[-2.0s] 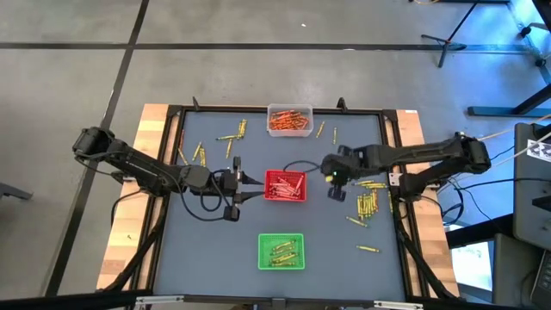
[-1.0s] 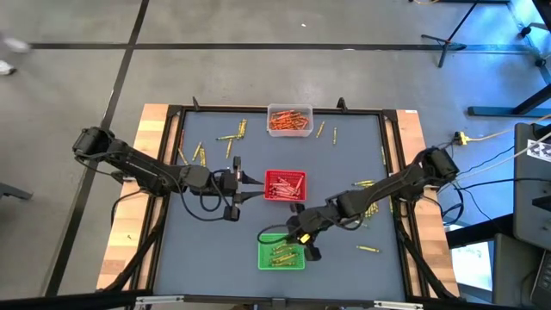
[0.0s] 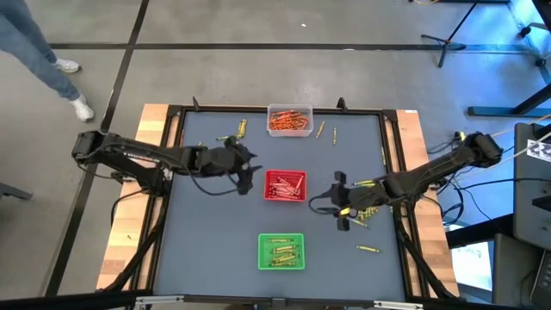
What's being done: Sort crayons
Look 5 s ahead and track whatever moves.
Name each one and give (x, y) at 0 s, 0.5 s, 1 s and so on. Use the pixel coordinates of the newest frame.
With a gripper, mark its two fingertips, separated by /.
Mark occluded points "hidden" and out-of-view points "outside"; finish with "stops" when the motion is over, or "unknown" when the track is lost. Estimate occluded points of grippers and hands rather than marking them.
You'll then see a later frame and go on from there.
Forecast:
yellow crayon: hidden hidden (229, 148) (229, 148) hidden hidden hidden (268, 218) (274, 238) (279, 251) (280, 251)
robot's left gripper: (259, 156)/(262, 166) (230, 138)/(237, 143) (224, 137)/(230, 142) (226, 147)/(233, 151) (229, 151)/(232, 153) (233, 153)/(234, 153) (253, 177)/(253, 177) (267, 218)/(267, 219) (276, 252)/(276, 253) (277, 249)/(275, 256) (260, 192)/(262, 198)
robot's right gripper: (317, 208)/(317, 198) (319, 192)/(320, 182) (318, 177)/(321, 168) (319, 178)/(322, 169) (319, 178)/(321, 169) (319, 178)/(321, 169) stops

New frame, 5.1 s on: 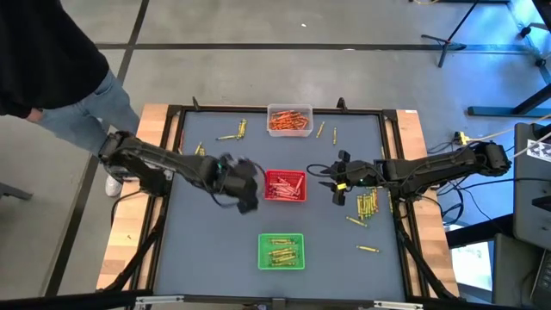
yellow crayon: (201, 156) (201, 156) (201, 156) (201, 156) (202, 156) (202, 156) hidden hidden hidden (277, 245) (278, 245)
robot's left gripper: (248, 178)/(251, 184) (207, 149)/(212, 153) (194, 150)/(199, 153) (193, 154)/(198, 157) (196, 156)/(199, 158) (196, 156)/(196, 156) (206, 149)/(207, 150) (245, 174)/(245, 174) (264, 221)/(264, 222) (277, 252)/(277, 252) (275, 247)/(275, 248)

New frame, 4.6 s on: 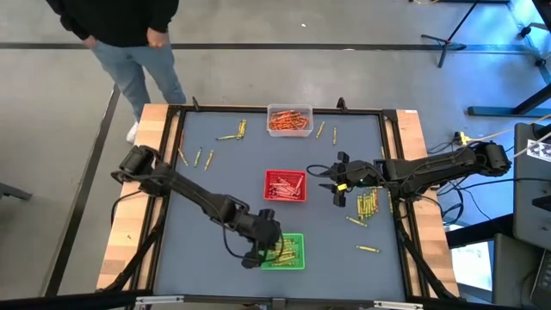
yellow crayon: (209, 160) (209, 160) hidden hidden hidden hidden (209, 160) (216, 159) (226, 158) hidden (287, 226)
robot's left gripper: (276, 248)/(275, 249) (276, 245)/(275, 247) (270, 218)/(270, 225) (238, 161)/(242, 166) (217, 154)/(221, 158) (210, 157)/(214, 160) (208, 160)/(213, 162) (215, 157)/(216, 157) (245, 163)/(246, 164) (275, 201)/(275, 202) (287, 226)/(287, 227)

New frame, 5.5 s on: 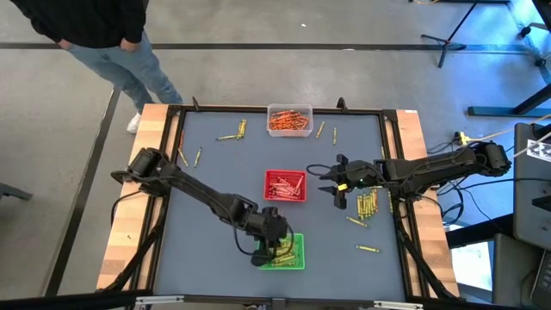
robot's left gripper: (280, 244)/(280, 245) (282, 239)/(282, 244) (282, 219)/(281, 227) (258, 158)/(260, 165) (233, 140)/(235, 146) (226, 132)/(229, 137) (227, 135)/(229, 139) (228, 136)/(229, 139) (229, 138)/(229, 138) (241, 146)/(241, 146) (260, 191)/(260, 192)

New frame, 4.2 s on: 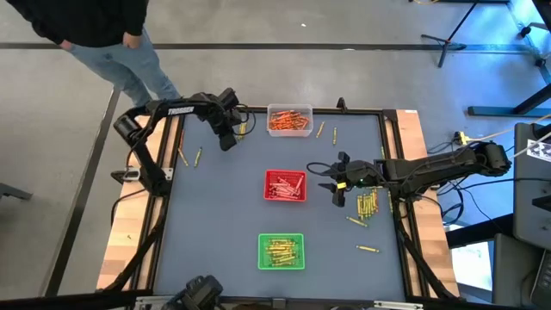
robot's left gripper: (231, 139)/(231, 139) (248, 161)/(249, 161) (267, 209)/(267, 209) (279, 248)/(278, 249) (279, 246)/(279, 251) (270, 220)/(270, 228) (230, 162)/(233, 167) (207, 151)/(212, 155) (195, 152)/(202, 155) (194, 157)/(201, 160) (197, 159)/(199, 160)

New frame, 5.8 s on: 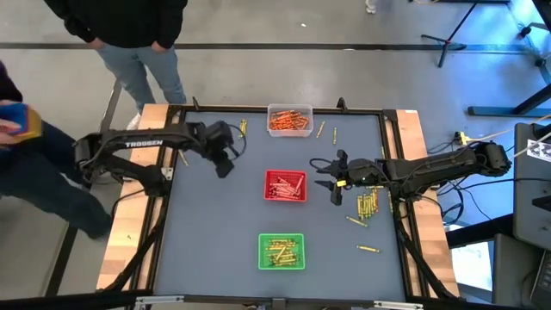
yellow crayon: (244, 128) (244, 128) (244, 128) (244, 128) (244, 128) (244, 128) (244, 128) (244, 129) (249, 130) (258, 130) (266, 130)
robot's left gripper: (227, 159)/(227, 160) (260, 194)/(260, 194) (278, 241)/(278, 242) (283, 245)/(282, 249) (281, 202)/(282, 210) (256, 134)/(260, 139) (237, 117)/(242, 120) (237, 125)/(241, 127) (237, 127)/(242, 129) (236, 132)/(241, 134) (238, 133)/(239, 133)

